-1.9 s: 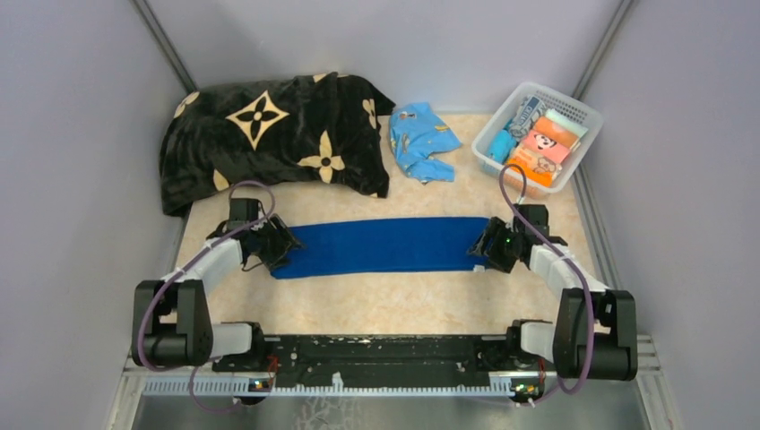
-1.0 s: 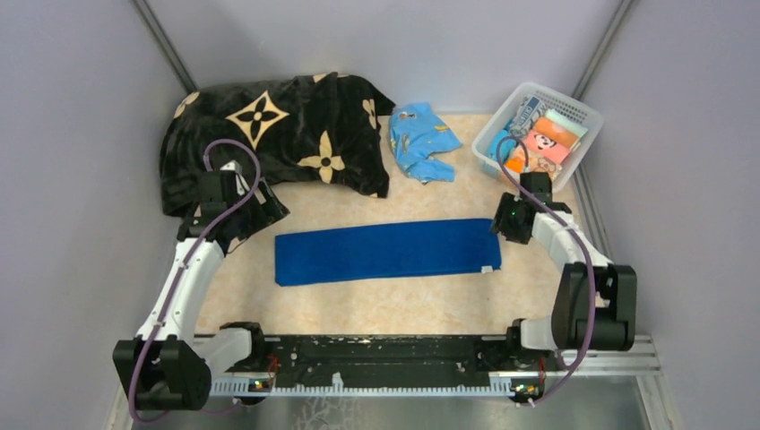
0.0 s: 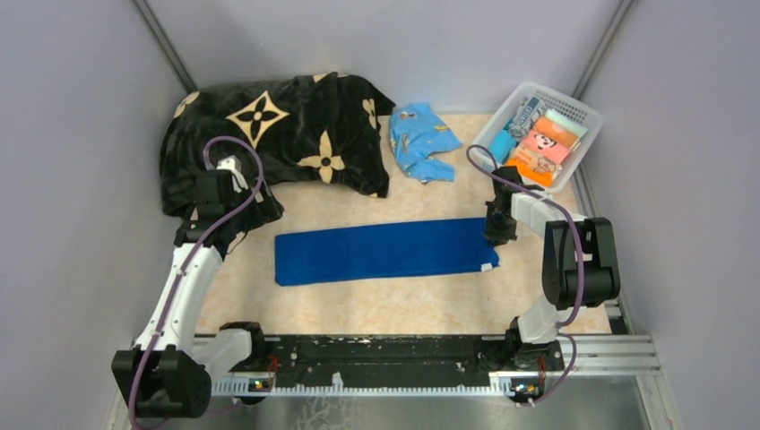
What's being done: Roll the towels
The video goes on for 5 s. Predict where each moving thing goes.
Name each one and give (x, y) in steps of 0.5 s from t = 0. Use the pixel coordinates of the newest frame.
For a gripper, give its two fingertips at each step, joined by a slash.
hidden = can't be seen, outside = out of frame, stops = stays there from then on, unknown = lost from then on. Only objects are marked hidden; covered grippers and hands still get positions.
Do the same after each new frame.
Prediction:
dark blue towel: (387, 251) (417, 248) (424, 248) (413, 251) (402, 253) (396, 254) (395, 254) stops
robot's left gripper: (254, 218)/(282, 208) (268, 223)/(294, 213) (305, 252)/(325, 241) (325, 262)/(339, 253) (336, 263)/(342, 258) (340, 263)/(345, 260) (341, 264)/(345, 261) (341, 264)/(345, 261) (316, 273)/(331, 264) (351, 244)/(365, 239) (346, 276)/(355, 272)
robot's right gripper: (491, 246)/(491, 246) (544, 221)/(545, 221) (466, 220)/(467, 220) (395, 239)/(396, 238) (368, 244)/(369, 244) (357, 254)/(358, 254) (350, 254)/(351, 254) (344, 253)/(346, 253) (356, 252)/(373, 251) (409, 248)/(423, 252) (422, 254)/(433, 261)

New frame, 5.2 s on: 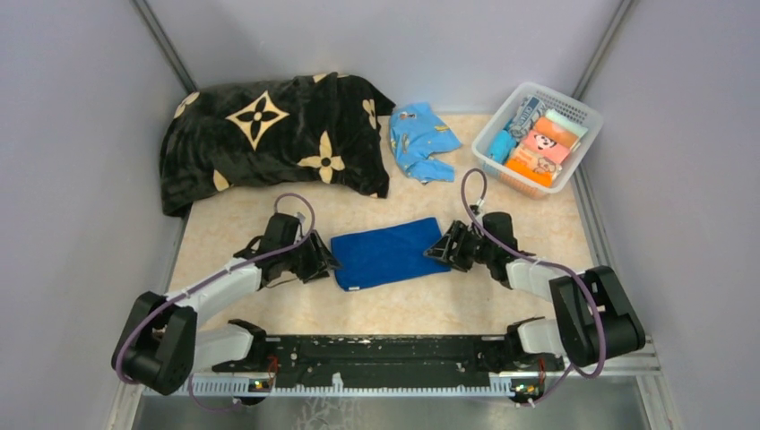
robot's left gripper: (331, 273)/(342, 265) (348, 233)/(359, 227) (334, 242)/(341, 235) (332, 236)/(345, 227) (339, 272)/(351, 265) (322, 268)/(338, 259) (326, 252)/(336, 247) (349, 214)/(364, 211) (315, 225)/(336, 219) (327, 253)/(339, 249) (355, 213)/(365, 211)
robot's right gripper: (425, 252)/(436, 258) (412, 210)/(421, 215) (420, 219)/(428, 225) (426, 219)/(435, 224) (419, 258)/(429, 262) (421, 252)/(433, 254) (421, 262)/(429, 261) (386, 305)/(395, 301) (416, 260)/(427, 257) (429, 274)/(436, 272) (394, 303)/(402, 300)

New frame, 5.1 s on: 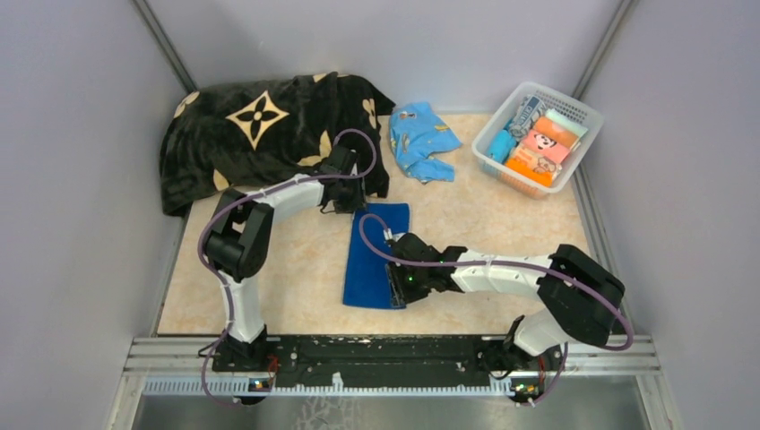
robot's left gripper: (354, 211)/(367, 209) (342, 218)/(360, 216) (349, 238)/(364, 237) (341, 215)/(356, 215) (319, 221)/(339, 215) (305, 249)/(325, 239) (307, 265)/(326, 252) (310, 283)/(328, 268) (322, 297)/(335, 285) (320, 283)/(325, 277) (313, 275)/(320, 269)
robot's right gripper: (392, 303)/(401, 300) (396, 277)/(407, 273) (390, 261)/(398, 259) (377, 268)/(387, 264) (376, 302)/(385, 286) (382, 309)/(386, 294) (379, 302)/(381, 297) (361, 302)/(362, 300) (355, 304)/(357, 302) stops

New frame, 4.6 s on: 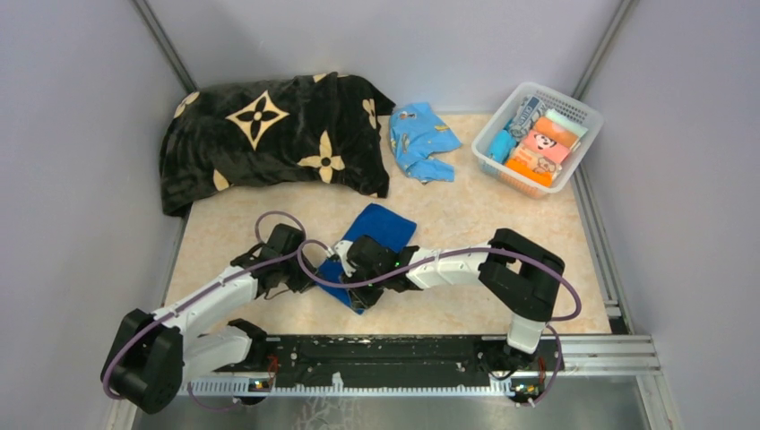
robot's left gripper: (318, 280)/(322, 276) (310, 276)/(321, 267) (300, 282)/(319, 267) (312, 287)/(328, 275) (317, 282)/(330, 271) (319, 281)/(330, 270) (320, 279)/(332, 269) (326, 273)/(336, 264) (326, 272)/(336, 265) (325, 274)/(336, 264) (316, 287)/(333, 270)
robot's right gripper: (353, 307)/(354, 305) (353, 302)/(354, 301) (359, 299)/(360, 299) (358, 298)/(360, 298) (357, 288)/(366, 282) (341, 297)/(348, 285) (351, 296)/(359, 284) (356, 302)/(364, 288) (346, 293)/(354, 282) (359, 296)/(361, 293) (358, 295)/(361, 292)

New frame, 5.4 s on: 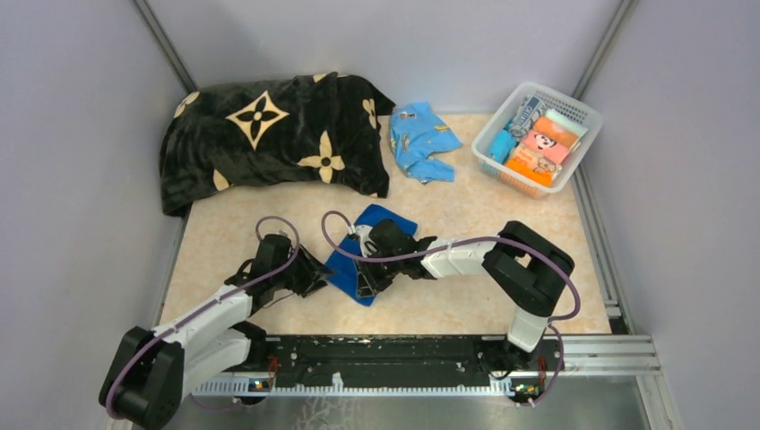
robot's left gripper: (326, 282)/(334, 272) (330, 277)/(337, 270) (329, 278)/(336, 270) (329, 278)/(336, 270) (329, 276)/(336, 269) (309, 275)/(325, 261) (311, 279)/(329, 264) (322, 276)/(336, 264) (328, 269)/(341, 258) stops
robot's right gripper: (357, 295)/(360, 293) (359, 295)/(366, 287) (345, 298)/(352, 285) (354, 300)/(361, 287) (356, 293)/(361, 284) (354, 290)/(355, 289) (355, 284)/(356, 284) (358, 283)/(358, 283) (355, 277)/(367, 268) (354, 284)/(363, 271) (357, 288)/(366, 273)

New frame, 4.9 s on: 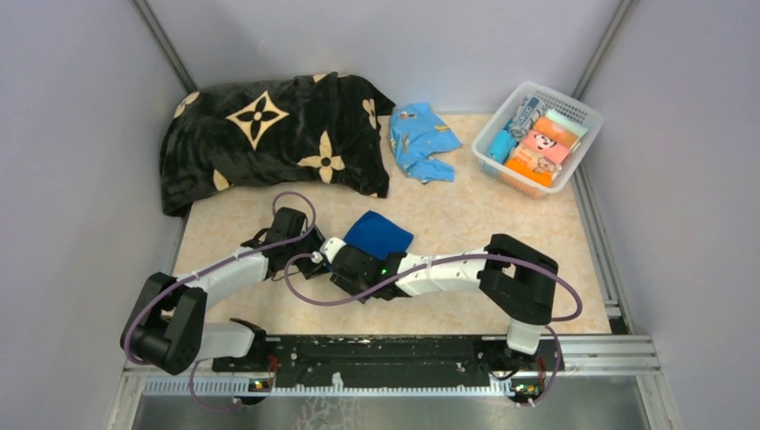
dark blue towel: (369, 253) (369, 253) (369, 253) (369, 252) (368, 252) (369, 251) (369, 251) (369, 251) (369, 251) (363, 257) (355, 264)
robot's left gripper: (328, 269)/(341, 258) (328, 269)/(341, 258) (328, 269)/(341, 258) (324, 270)/(340, 257) (312, 272)/(332, 257) (324, 270)/(342, 256) (332, 260)/(342, 251) (333, 260)/(343, 252) (333, 260)/(343, 252) (322, 260)/(341, 245) (317, 274)/(335, 258)
robot's right gripper: (356, 288)/(366, 274) (346, 285)/(355, 270) (353, 289)/(361, 276) (359, 282)/(361, 278) (352, 281)/(353, 279) (358, 276)/(359, 277) (361, 273)/(368, 271) (358, 277)/(371, 261) (360, 285)/(368, 270) (359, 278)/(362, 273) (350, 285)/(353, 283)

